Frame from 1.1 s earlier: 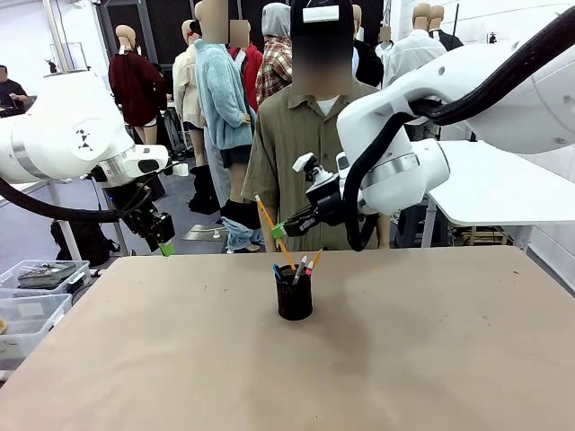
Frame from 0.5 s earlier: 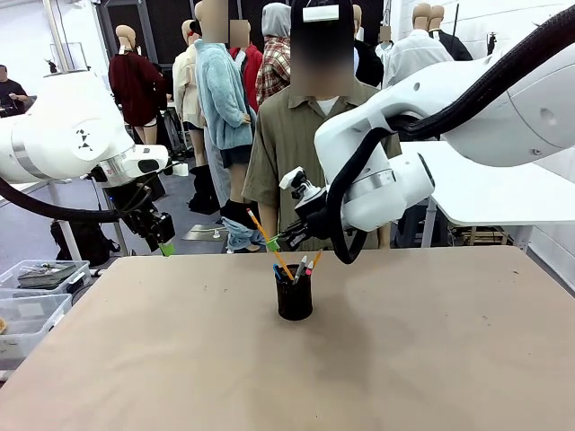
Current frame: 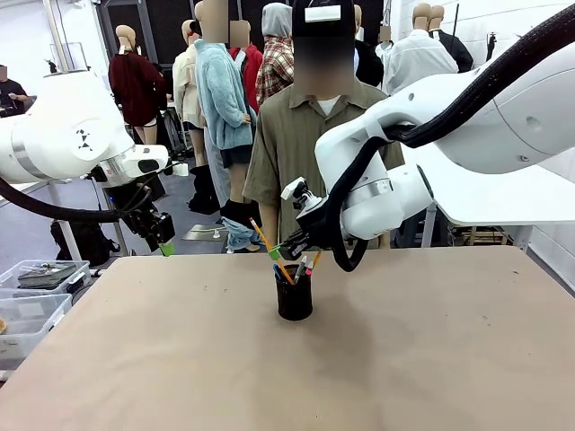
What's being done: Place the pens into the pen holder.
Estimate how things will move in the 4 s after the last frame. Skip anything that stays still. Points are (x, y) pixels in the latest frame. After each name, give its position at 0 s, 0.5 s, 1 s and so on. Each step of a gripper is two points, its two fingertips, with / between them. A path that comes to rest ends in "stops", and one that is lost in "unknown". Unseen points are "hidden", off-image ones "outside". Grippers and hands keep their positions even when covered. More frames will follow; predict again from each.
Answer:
orange pencil: (274, 254) (276, 257) (278, 262) (281, 267) (282, 272) (281, 277) stops
robot's right gripper: (273, 253)/(272, 254) (275, 256)/(274, 258) (279, 262)/(278, 263) (280, 265)/(279, 266) (283, 260)/(276, 267) (294, 240)/(286, 250) (331, 208)/(321, 219) (383, 219)/(374, 228) (391, 221)/(382, 230)

